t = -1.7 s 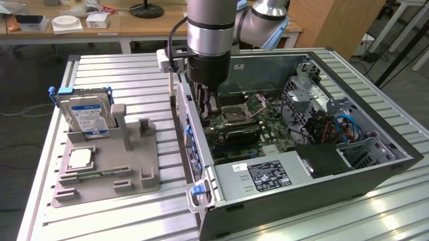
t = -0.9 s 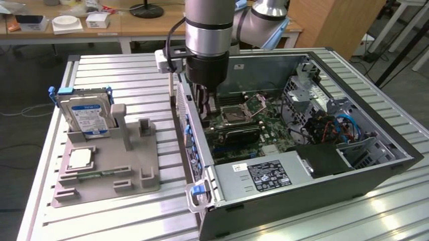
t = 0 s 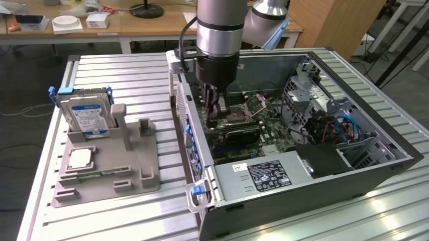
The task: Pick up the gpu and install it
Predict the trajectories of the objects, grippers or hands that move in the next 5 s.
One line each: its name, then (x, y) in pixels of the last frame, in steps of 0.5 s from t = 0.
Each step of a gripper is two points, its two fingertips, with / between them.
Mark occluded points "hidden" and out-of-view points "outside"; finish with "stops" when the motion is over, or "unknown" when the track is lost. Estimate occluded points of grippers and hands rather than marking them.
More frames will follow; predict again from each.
gripper: (210, 126)/(210, 126) (214, 125)/(215, 125) (216, 126)/(216, 126) (220, 126)/(220, 126) (226, 127)/(226, 127) (230, 128)/(230, 128) stops

